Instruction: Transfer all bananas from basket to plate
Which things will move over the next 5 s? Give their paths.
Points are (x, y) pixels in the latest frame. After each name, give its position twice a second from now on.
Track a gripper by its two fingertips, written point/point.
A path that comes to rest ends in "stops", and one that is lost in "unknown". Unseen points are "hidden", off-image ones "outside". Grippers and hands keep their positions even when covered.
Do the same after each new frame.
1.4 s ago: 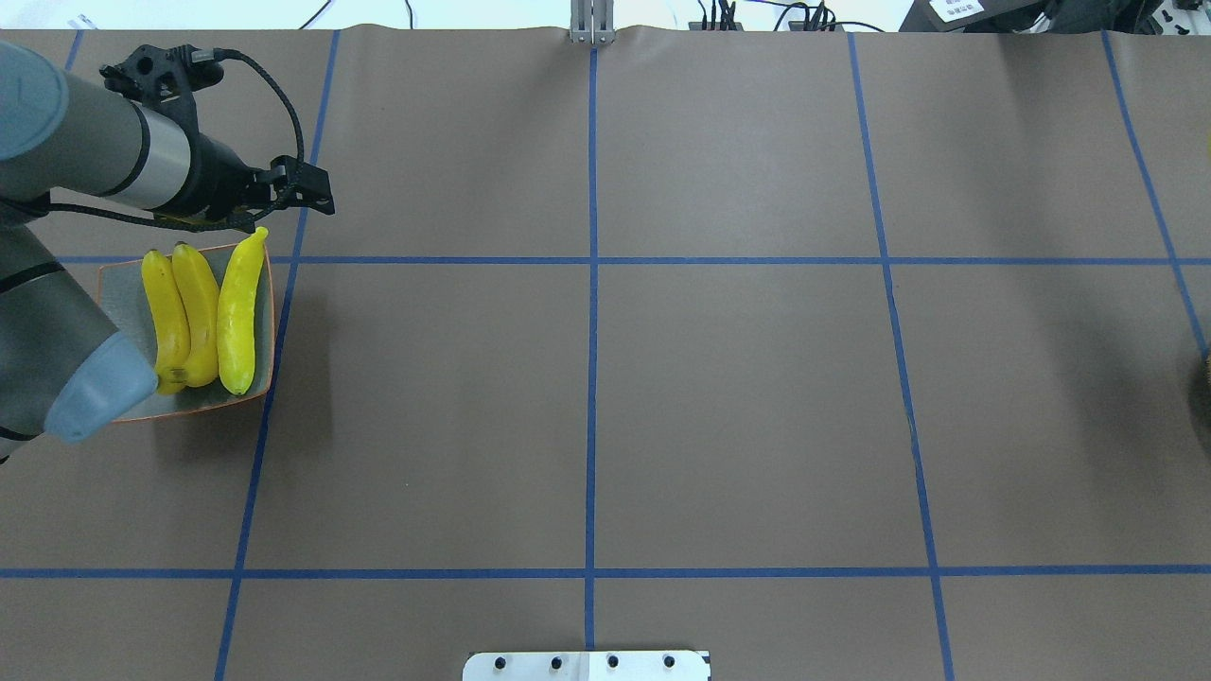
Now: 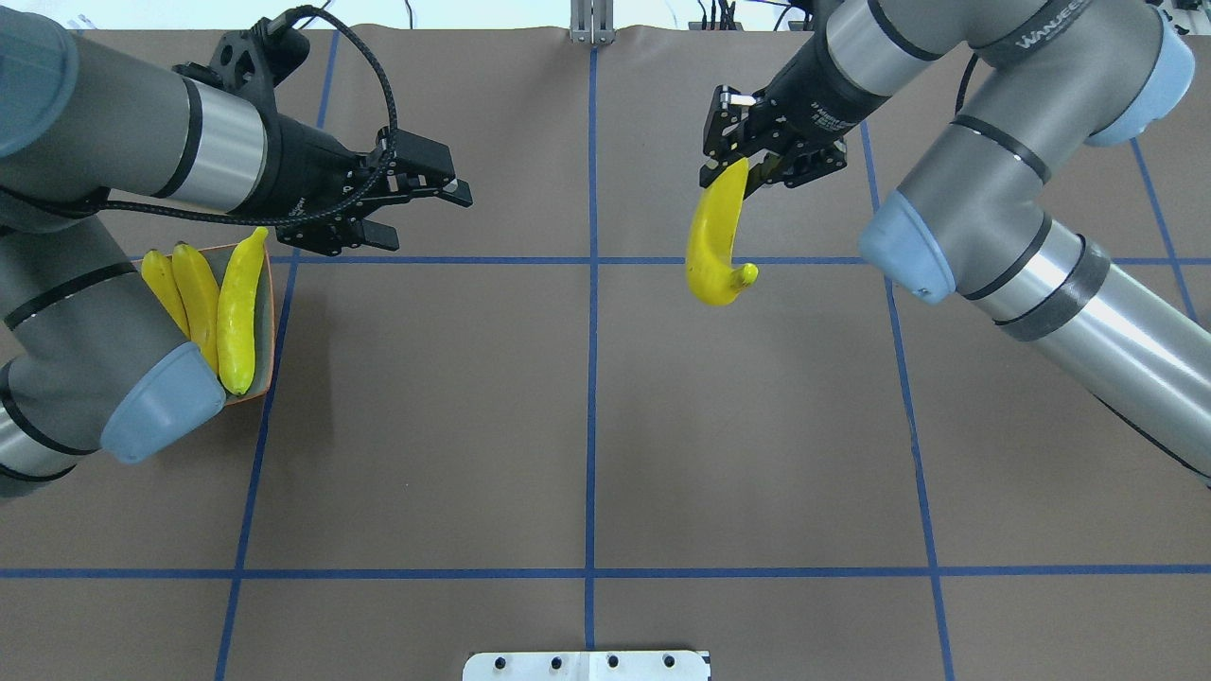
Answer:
yellow banana: (715, 236) (691, 256) (666, 276) (642, 293) (618, 290) (595, 288) stops
robot's left gripper: (399, 237)/(465, 198) (414, 252)/(480, 214) (420, 257)/(486, 219) (462, 274)/(529, 227) (494, 289)/(560, 237) (515, 291)/(582, 239) (528, 301)/(594, 252) (544, 313)/(611, 264) (561, 330)/(622, 289) (574, 339)/(629, 303) (591, 335)/(622, 315)
robot's right gripper: (706, 182)/(737, 193) (655, 218)/(687, 228) (643, 232)/(676, 241) (622, 233)/(654, 241) (595, 223)/(628, 232) (582, 222)/(616, 232) stops

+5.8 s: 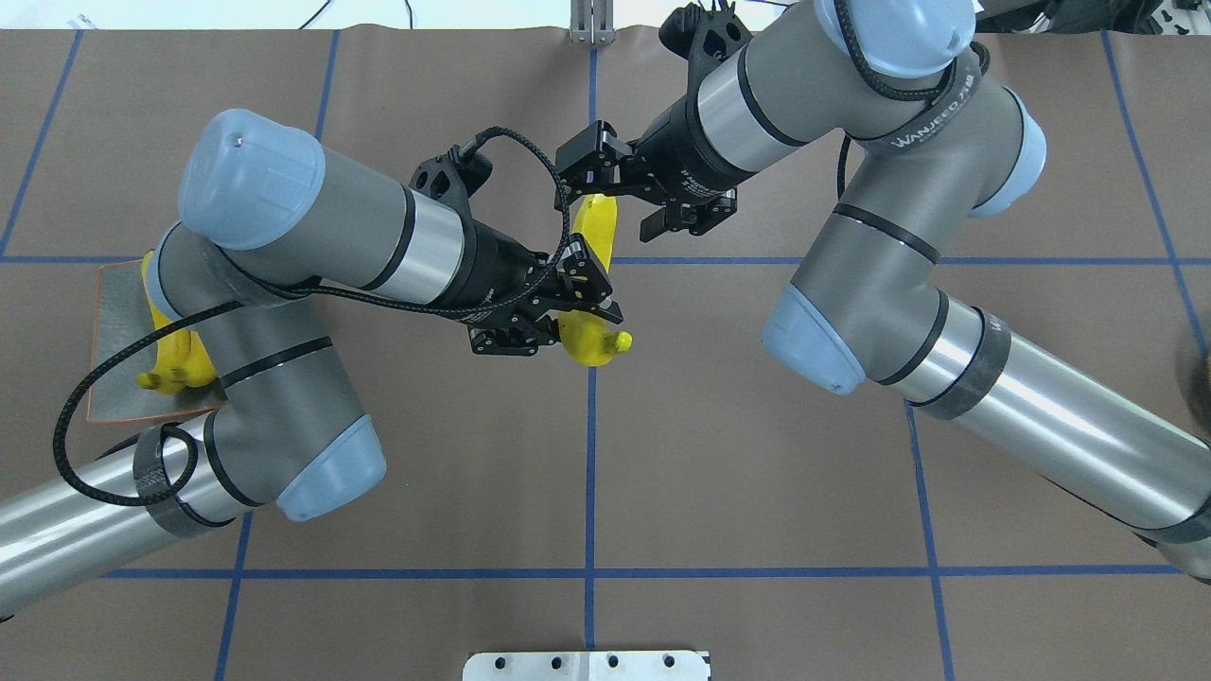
yellow banana: (592, 284) (569, 280) (417, 251) (225, 231) (128, 263) (112, 285) (111, 292) (113, 296) (115, 300) (125, 296) (133, 311)
robot's left gripper: (586, 338)/(616, 316) (571, 340)/(600, 317) (433, 315)/(458, 290) (230, 288)/(254, 262) (134, 319)/(160, 297) (110, 339)/(138, 320) (107, 342)/(135, 327) (107, 346)/(136, 331) (108, 349)/(136, 334) (119, 345)/(147, 329) (108, 356)/(168, 318)
robot's right gripper: (561, 205)/(636, 233) (589, 151)/(665, 191) (682, 104)/(752, 145) (715, 113)/(783, 148) (716, 120)/(783, 154) (714, 125)/(781, 158) stops

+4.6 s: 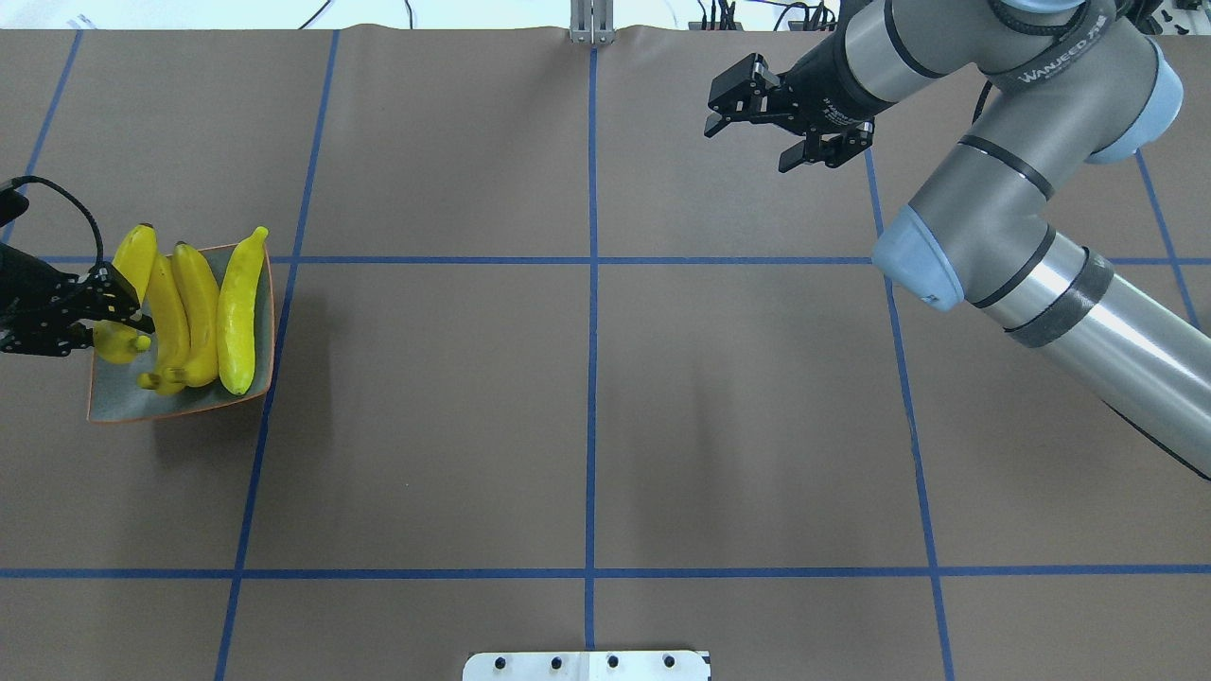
robot's left gripper: (121, 346)/(150, 329) (107, 356)/(168, 317) (119, 340)/(180, 302) (69, 267)/(133, 239) outside/(38, 200) outside outside outside outside outside outside
robot's right gripper: (709, 133)/(776, 165) (710, 133)/(777, 165) (726, 121)/(793, 154) (869, 107)/(939, 123) (1082, 159)/(1155, 149) outside outside outside outside outside outside

